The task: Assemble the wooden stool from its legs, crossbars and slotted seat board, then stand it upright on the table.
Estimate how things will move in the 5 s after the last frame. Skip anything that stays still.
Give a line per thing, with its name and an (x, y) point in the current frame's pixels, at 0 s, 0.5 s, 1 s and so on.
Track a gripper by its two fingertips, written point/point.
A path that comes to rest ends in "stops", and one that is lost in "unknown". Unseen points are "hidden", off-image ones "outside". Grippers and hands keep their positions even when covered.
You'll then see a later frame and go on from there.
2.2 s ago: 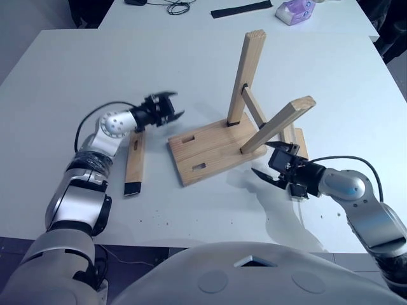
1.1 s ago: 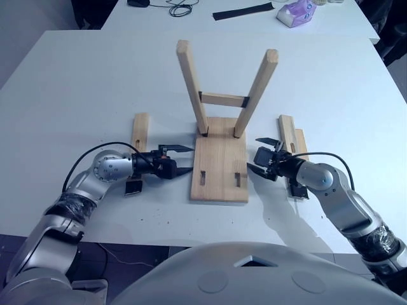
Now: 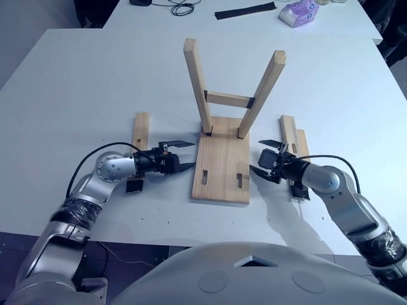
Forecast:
short wooden crossbar: (303, 151) (303, 151) (303, 151) (307, 152) (307, 152) (307, 153) (316, 152) (326, 150) (326, 150) (326, 150) (323, 142)
left gripper: (195, 144)/(196, 163) (177, 123)/(186, 143) (181, 125)/(190, 144) (186, 128)/(196, 147) (186, 128)/(195, 147) (182, 122)/(193, 141) (176, 107)/(189, 126) (170, 93)/(186, 112) stops
right gripper: (258, 142)/(249, 165) (307, 128)/(287, 149) (318, 141)/(294, 153) (321, 151)/(296, 159) (321, 152)/(298, 159) (314, 153)/(303, 158) (316, 145)/(307, 148) (317, 137)/(310, 139) (331, 145)/(314, 148) (336, 149)/(316, 152) (333, 145)/(315, 148)

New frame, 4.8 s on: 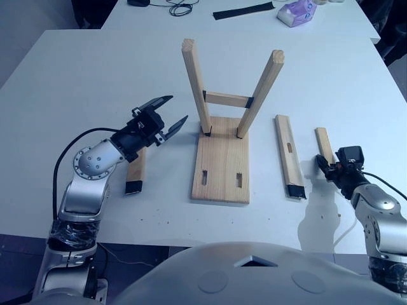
short wooden crossbar: (326, 150) (319, 131) (313, 111) (336, 44) (284, 82) (269, 90) (253, 98) (237, 107) (217, 117) (196, 127) (165, 125)
left gripper: (173, 96)/(188, 115) (165, 91)/(182, 109) (158, 85)/(176, 104) (184, 69)/(200, 92) (237, 100)/(245, 126) (246, 97)/(252, 119) (254, 95)/(259, 112) (256, 94)/(260, 109) (234, 106)/(237, 121) (212, 117)/(214, 134) (179, 117)/(181, 132)
right gripper: (336, 152)/(317, 155) (329, 135)/(314, 138) (322, 118)/(310, 121) (347, 59)/(336, 67) (298, 91)/(297, 109) (285, 98)/(283, 115) (272, 105)/(269, 122) (263, 113)/(259, 130) (269, 122)/(266, 141) (275, 132)/(272, 152) (278, 141)/(273, 161)

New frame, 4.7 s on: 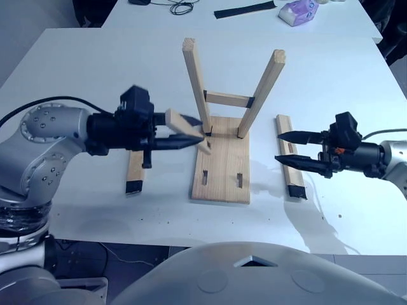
slotted wooden leg with black tip: (137, 152) (137, 152) (137, 152) (137, 152) (137, 155) (139, 162) (146, 164) (161, 163) (163, 165) (166, 171) (170, 168)
short wooden crossbar: (188, 131) (150, 121) (120, 118) (123, 135) (122, 140) (124, 145) (131, 146) (145, 146) (151, 147) (152, 156) (156, 153)
left gripper: (203, 122)/(205, 139) (163, 113)/(165, 128) (131, 111)/(133, 124) (134, 127)/(135, 139) (133, 133)/(134, 146) (136, 140)/(136, 152) (142, 140)/(142, 152) (156, 140)/(156, 151) (162, 142)/(162, 154) (165, 151)/(166, 169) (165, 140)/(171, 164)
right gripper: (277, 136)/(275, 157) (279, 145)/(272, 164) (280, 152)/(270, 169) (280, 154)/(270, 171) (280, 154)/(270, 172) (280, 155)/(271, 173) (277, 156)/(269, 175) (276, 156)/(270, 177) (274, 158)/(268, 179) stops

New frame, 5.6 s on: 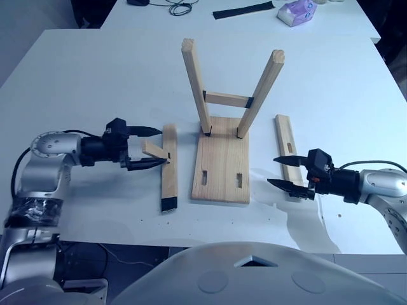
left gripper: (162, 132)/(168, 159) (166, 107)/(173, 141) (174, 99)/(182, 130) (176, 99)/(183, 126) (176, 95)/(182, 122) (186, 107)/(192, 131) (184, 97)/(190, 121) (185, 93)/(193, 115) (195, 73)/(205, 100) (202, 152)/(212, 176) (185, 166)/(194, 188)

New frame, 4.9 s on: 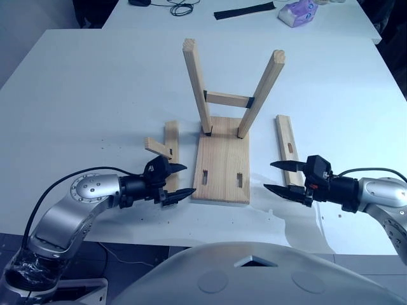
slotted wooden leg with black tip: (171, 163) (165, 160) (159, 158) (155, 156) (155, 156) (159, 148) (165, 138) (171, 128) stops
short wooden crossbar: (159, 148) (153, 145) (147, 143) (143, 141) (141, 141) (151, 143) (165, 146) (179, 149) stops
left gripper: (188, 167)/(196, 189) (176, 163)/(185, 185) (164, 159)/(173, 181) (152, 154)/(164, 174) (140, 149)/(160, 164) (139, 140)/(161, 153) (140, 129)/(164, 142) (142, 119)/(166, 131) (145, 131)/(169, 144) (149, 149)/(172, 163) (157, 146)/(180, 161)

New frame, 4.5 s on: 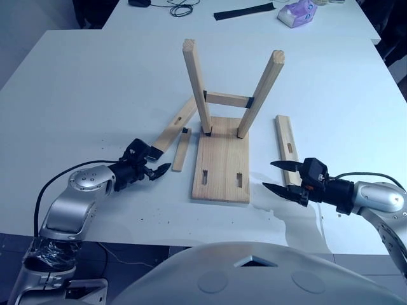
short wooden crossbar: (181, 149) (181, 149) (181, 149) (181, 148) (182, 147) (182, 146) (170, 98) (151, 10) (210, 53) (269, 97) (285, 113)
left gripper: (149, 149)/(172, 163) (157, 146)/(180, 161) (166, 144)/(189, 159) (169, 145)/(188, 158) (170, 148)/(184, 157) (171, 150)/(181, 156) (160, 99)/(170, 105) (149, 0)/(158, 5) (194, 55)/(200, 65) (238, 110)/(243, 126) (247, 125)/(251, 142)
right gripper: (270, 163)/(262, 183) (271, 163)/(262, 183) (271, 163)/(263, 183) (270, 164)/(261, 184) (268, 165)/(260, 185) (266, 166)/(258, 186) (280, 146)/(270, 165) (312, 99)/(300, 118) (295, 92)/(292, 116) (277, 85)/(285, 114) (274, 100)/(278, 117)

